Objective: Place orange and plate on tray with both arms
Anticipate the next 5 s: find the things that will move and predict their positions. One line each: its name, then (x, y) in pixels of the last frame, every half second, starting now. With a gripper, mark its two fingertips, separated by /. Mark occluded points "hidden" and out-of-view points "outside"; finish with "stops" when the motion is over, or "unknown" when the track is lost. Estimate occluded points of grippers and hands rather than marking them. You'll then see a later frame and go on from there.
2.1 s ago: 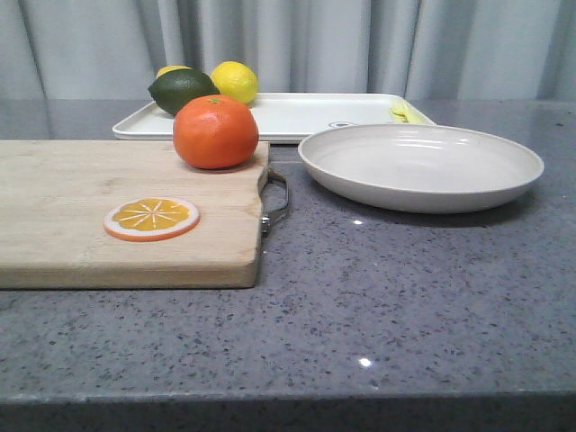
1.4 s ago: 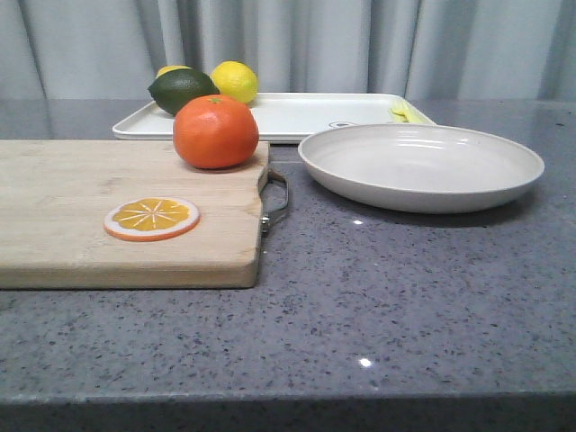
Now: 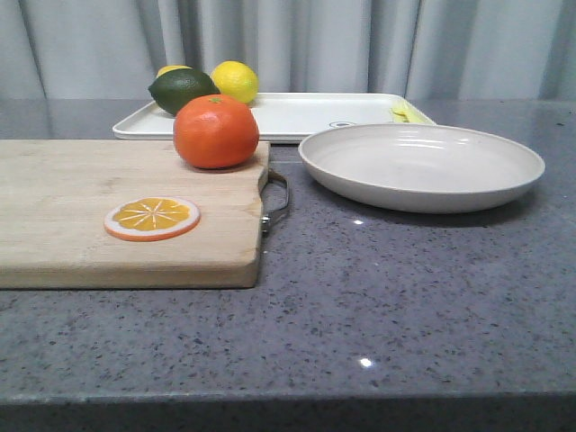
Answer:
whole orange: (216, 132) (216, 132) (216, 132) (216, 132) (216, 132) (216, 132) (216, 132) (213, 131) (213, 127) (240, 102) (338, 66)
robot's left gripper: outside outside outside outside outside (190, 46)/(240, 49) (205, 99)/(253, 106) (211, 134)/(258, 144) (214, 136)/(254, 144) (225, 104)/(265, 109) (346, 62)/(394, 72)

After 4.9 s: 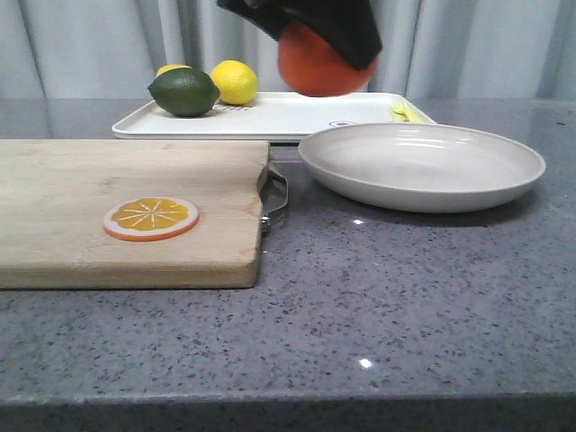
whole orange: (327, 55) (385, 108) (403, 119) (404, 139) (404, 152) stops
robot's left gripper: (318, 55)/(363, 63) (386, 101)/(436, 115) (404, 114)/(458, 129) (400, 112)/(465, 129) (402, 21)/(475, 28) outside outside outside outside stops
robot's right gripper: outside outside outside outside outside outside outside outside outside outside (517, 107)/outside

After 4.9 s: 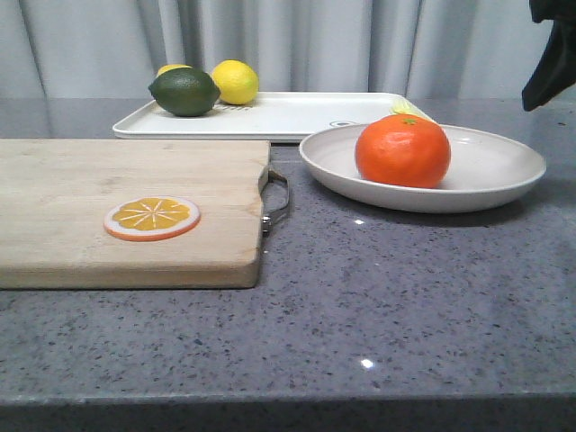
whole orange: (402, 153) (402, 153) (400, 153) (385, 157) (375, 101) (355, 40) (315, 33) (295, 63) (293, 95) (292, 101) (290, 103)
round white plate: (421, 167) (421, 167) (419, 167) (407, 172) (398, 114) (376, 52) (329, 44) (306, 71) (304, 100) (304, 106) (303, 110)
robot's right gripper: (526, 95)/outside (468, 157)/(524, 171) (464, 163)/(509, 174) (478, 171)/(489, 174) (501, 140)/(506, 141) outside/(466, 1) (392, 41)/(396, 43) (368, 76)/(371, 78) (366, 109)/(369, 111) (366, 114)/(368, 115) (356, 103)/(377, 115)

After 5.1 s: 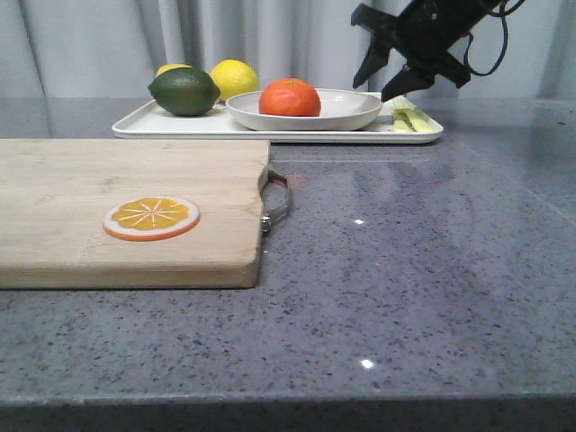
robot's right gripper: (354, 90)/(377, 103) (390, 18)/(415, 30) outside outside outside outside outside outside stops

